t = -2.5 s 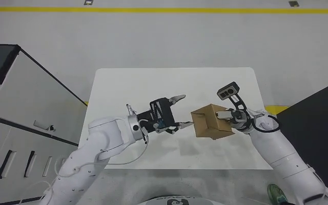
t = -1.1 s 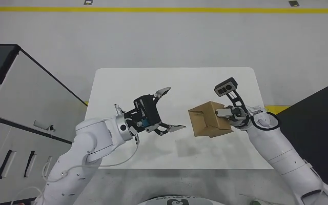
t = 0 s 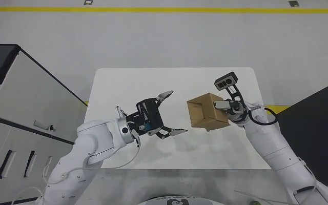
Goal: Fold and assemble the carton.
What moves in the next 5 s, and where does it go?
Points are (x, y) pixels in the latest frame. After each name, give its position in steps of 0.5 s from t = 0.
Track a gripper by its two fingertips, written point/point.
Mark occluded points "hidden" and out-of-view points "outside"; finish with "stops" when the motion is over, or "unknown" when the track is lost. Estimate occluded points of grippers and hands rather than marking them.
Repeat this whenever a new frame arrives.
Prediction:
brown cardboard carton: (208, 112) (207, 110) (203, 112) (200, 118) (199, 117) (199, 118) (204, 118) (207, 116) (207, 118) stops
robot's left gripper: (172, 90)/(187, 135) (175, 89)/(190, 134) (181, 96)/(193, 141) (185, 98)/(195, 143) (190, 106)/(196, 132) (183, 100)/(193, 144) (174, 94)/(188, 137) (180, 107)/(180, 108) (189, 115)/(189, 115) (198, 119)/(198, 120) (200, 120)/(200, 121)
robot's right gripper: (211, 107)/(211, 107) (208, 107)/(208, 107) (199, 111)/(199, 111) (198, 119)/(198, 119) (196, 119)/(196, 119) (196, 119)/(195, 119) (204, 118)/(204, 118) (207, 113)/(207, 113) (206, 119)/(206, 119) stops

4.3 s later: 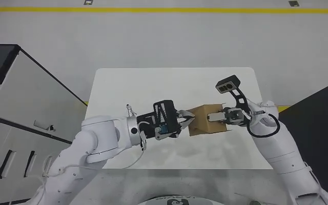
robot's left gripper: (196, 118)/(196, 119) (200, 121)/(200, 121) (201, 119)/(201, 120) (202, 120)/(202, 120) (197, 116)/(197, 116) (202, 122)/(202, 123) (204, 123)/(204, 124) (204, 124)/(204, 124) (202, 123)/(202, 123) (204, 125)/(204, 125) (201, 119)/(201, 120)

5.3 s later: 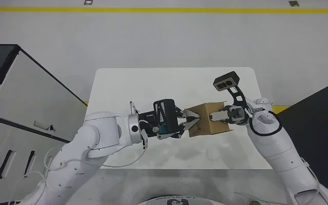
brown cardboard carton: (207, 119) (207, 119) (207, 119) (207, 119) (207, 119) (207, 120) (208, 121) (207, 123) (207, 122) (213, 119) (217, 116)
robot's left gripper: (201, 119)/(201, 120) (201, 119)/(201, 120) (201, 119)/(201, 120) (201, 119)/(201, 120) (201, 119)/(201, 120) (198, 119)/(199, 119) (204, 127)/(204, 128) (210, 129)/(210, 130) (208, 122)/(208, 123) (203, 119)/(203, 119) (192, 97)/(198, 126)
robot's right gripper: (207, 119)/(207, 119) (207, 119)/(207, 119) (207, 119)/(207, 119) (207, 119)/(207, 119) (207, 119)/(207, 119) (210, 120)/(210, 120) (208, 122)/(208, 122) (207, 125)/(207, 125) (211, 122)/(210, 122) (220, 118)/(219, 119) (225, 115)/(224, 115)

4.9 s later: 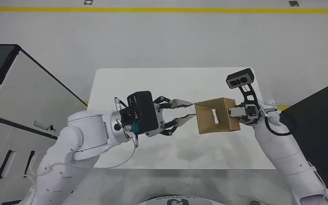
brown cardboard carton: (217, 116) (217, 116) (213, 117) (210, 117) (208, 115) (206, 117) (204, 118) (205, 119) (206, 119) (207, 118) (209, 115)
robot's left gripper: (194, 104)/(198, 118) (185, 88)/(196, 147) (189, 92)/(199, 147) (194, 98)/(201, 138) (189, 91)/(198, 145) (191, 93)/(200, 147) (195, 97)/(203, 144) (195, 97)/(203, 146) (196, 100)/(203, 145) (200, 106)/(205, 137) (194, 96)/(203, 145)
robot's right gripper: (225, 115)/(224, 115) (227, 115)/(227, 115) (217, 117)/(217, 117) (215, 117)/(214, 117) (218, 112)/(217, 112) (209, 118)/(209, 118) (209, 118)/(208, 118) (211, 118)/(210, 118) (211, 119)/(211, 119) (212, 119)/(211, 119) (214, 114)/(213, 114)

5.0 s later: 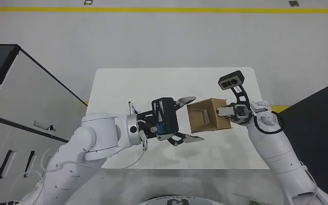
brown cardboard carton: (209, 115) (208, 110) (211, 108) (210, 105) (210, 103) (207, 104) (204, 105) (201, 106) (199, 107) stops
robot's left gripper: (194, 96)/(203, 145) (188, 92)/(200, 144) (184, 89)/(205, 133) (178, 94)/(201, 124) (177, 97)/(198, 122) (177, 102)/(198, 123) (179, 107)/(198, 122) (182, 110)/(201, 125) (187, 113)/(201, 123) (183, 112)/(200, 124) (188, 113)/(199, 121)
robot's right gripper: (214, 114)/(213, 114) (210, 110)/(210, 110) (209, 110)/(209, 110) (205, 109)/(205, 109) (205, 106)/(204, 106) (199, 108)/(199, 108) (196, 109)/(195, 109) (193, 109)/(193, 109) (191, 110)/(191, 110) stops

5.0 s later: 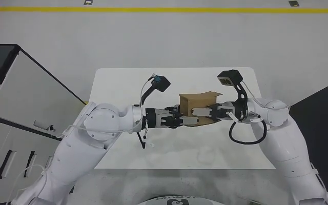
brown cardboard carton: (199, 109) (197, 108) (198, 107) (197, 106) (197, 105) (199, 107) (199, 108) (197, 105) (195, 103) stops
robot's left gripper: (188, 113)/(199, 121) (186, 112)/(197, 120) (187, 112)/(198, 119) (186, 111)/(196, 118) (187, 110)/(197, 118) (187, 113)/(196, 121) (188, 114)/(198, 123) (189, 115)/(198, 124) (184, 109)/(194, 117) (181, 100)/(188, 108) (185, 105)/(193, 114)
robot's right gripper: (190, 112)/(190, 112) (201, 112)/(189, 105) (213, 109)/(198, 102) (219, 102)/(219, 102) (224, 101)/(224, 101) (239, 86)/(239, 86) (214, 91)/(214, 91) (205, 100)/(205, 100) (214, 96)/(214, 96) (217, 102)/(217, 102) (212, 102)/(212, 102)

